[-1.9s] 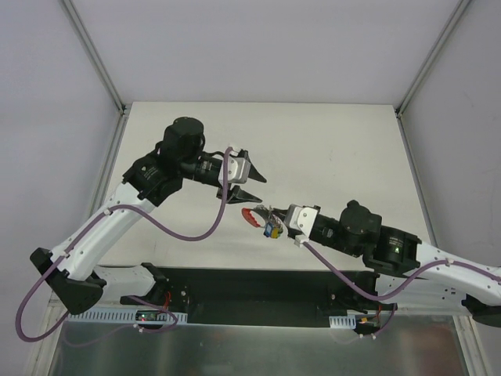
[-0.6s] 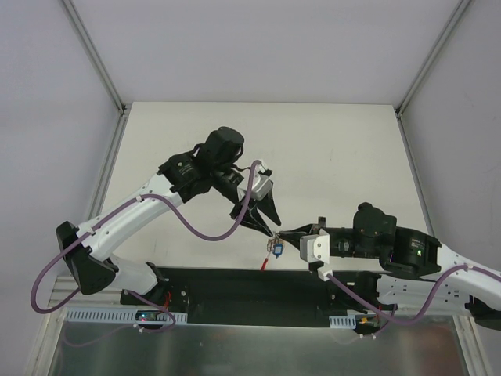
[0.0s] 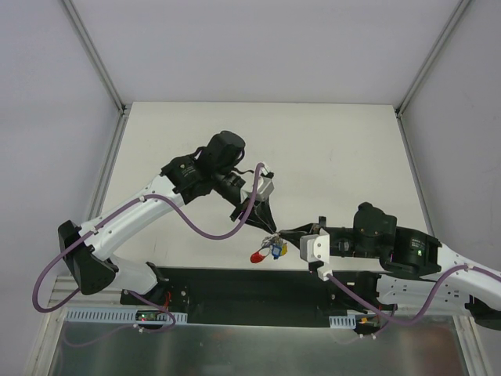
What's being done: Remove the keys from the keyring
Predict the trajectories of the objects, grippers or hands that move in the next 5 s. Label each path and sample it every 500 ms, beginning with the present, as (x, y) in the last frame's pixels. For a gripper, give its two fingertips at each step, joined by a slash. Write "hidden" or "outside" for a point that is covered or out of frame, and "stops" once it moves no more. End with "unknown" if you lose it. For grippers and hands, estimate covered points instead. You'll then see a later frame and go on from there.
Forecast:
red-handled keyring with colored tags: (268, 248) (267, 246) (268, 238) (268, 233) (269, 237) (269, 234) (269, 231) (274, 244) (281, 248) (273, 239) (260, 209)
robot's left gripper: (278, 230)/(277, 231) (278, 229)/(278, 229) (280, 219)/(280, 219) (278, 214)/(278, 214) (279, 205)/(279, 205) (274, 196)/(274, 199) (270, 205)/(265, 217) (277, 200)/(270, 212) (279, 202)/(269, 218) (279, 199)/(271, 212) (261, 159)/(257, 172)
robot's right gripper: (279, 234)/(279, 234) (280, 233)/(280, 233) (284, 227)/(284, 227) (284, 224)/(284, 224) (279, 221)/(279, 221) (279, 220)/(279, 220) (280, 228)/(280, 228) (282, 237)/(282, 237) (289, 242)/(289, 242) (287, 229)/(287, 229) (272, 199)/(272, 199)

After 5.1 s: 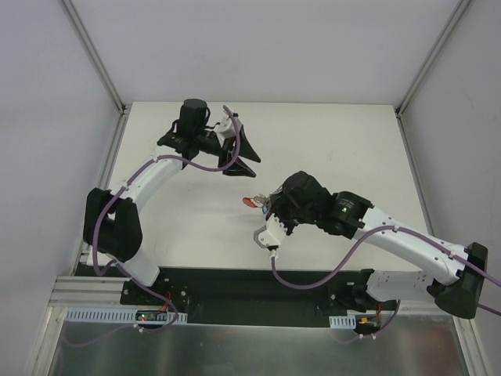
red-handled keyring with colored tags: (258, 203) (252, 204) (254, 208) (254, 206) (257, 207) (258, 208) (260, 209) (259, 214) (261, 214) (262, 209) (263, 210)
black-headed key: (276, 193) (272, 185) (270, 183) (271, 184) (273, 185) (274, 185) (275, 187) (276, 189) stops
robot's left gripper: (261, 160)/(258, 172) (269, 171)/(265, 180) (272, 175)/(268, 185) (266, 176)/(263, 185) (266, 173)/(262, 184) (270, 179)/(265, 189) (269, 183)/(264, 192) (272, 191)/(268, 197) (272, 192)/(268, 198) (272, 190)/(270, 194) (271, 192)/(271, 192)
robot's right gripper: (271, 198)/(271, 198) (266, 192)/(266, 192) (264, 190)/(264, 190) (266, 192)/(266, 192) (268, 193)/(268, 193) (268, 193)/(268, 193) (269, 195)/(269, 195) (269, 197)/(269, 197) stops

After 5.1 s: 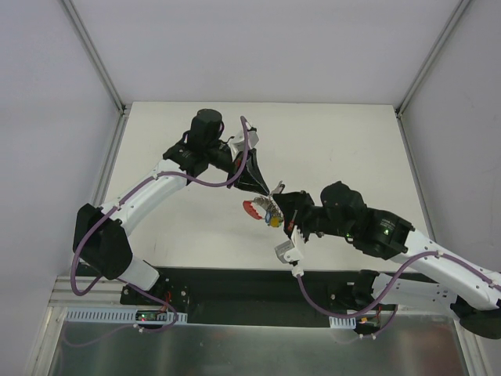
red-handled keyring with colored tags: (263, 210) (261, 214) (260, 215) (261, 213) (261, 214) (261, 215) (263, 215) (264, 215) (265, 207) (264, 187) (225, 172)
black-headed key: (279, 190) (277, 192) (276, 192) (276, 189) (276, 189) (276, 189) (278, 189) (280, 193) (279, 197) (276, 203) hidden
robot's left gripper: (271, 192)/(271, 192) (271, 185)/(267, 192) (270, 186)/(266, 193) (271, 192)/(267, 199) (270, 193)/(267, 198) (271, 197)/(270, 198) (270, 197)/(270, 197) (271, 197)/(271, 197) (274, 193)/(274, 193) (264, 170)/(264, 170) (222, 162)/(222, 162)
robot's right gripper: (273, 197)/(273, 197) (273, 201)/(273, 201) (272, 201)/(272, 201) (271, 197)/(271, 197) (271, 197)/(271, 197) (271, 197)/(271, 197) (274, 198)/(274, 198) (274, 203)/(274, 203) (274, 204)/(274, 204) (271, 207)/(271, 207) (306, 181)/(306, 181)

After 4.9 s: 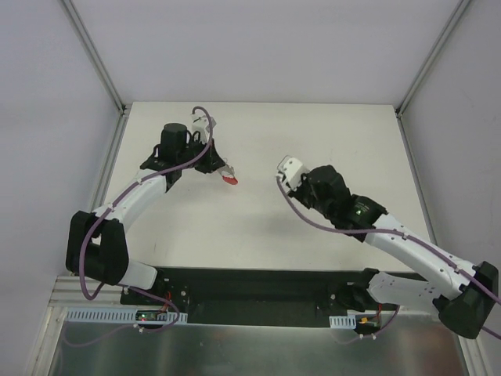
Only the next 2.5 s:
red-handled keyring with colored tags: (225, 173) (219, 171) (212, 170) (208, 170) (215, 182) (215, 182)
robot's left gripper: (225, 162)/(225, 162) (211, 169)/(211, 169) (204, 169)/(204, 169) (196, 167)/(197, 166) (182, 174)/(205, 170) (216, 153)/(233, 167)
robot's right gripper: (296, 184)/(296, 184) (326, 187)/(326, 187) (324, 174)/(336, 173) (318, 163)/(345, 160) (323, 179)/(351, 174) (330, 179)/(355, 176)

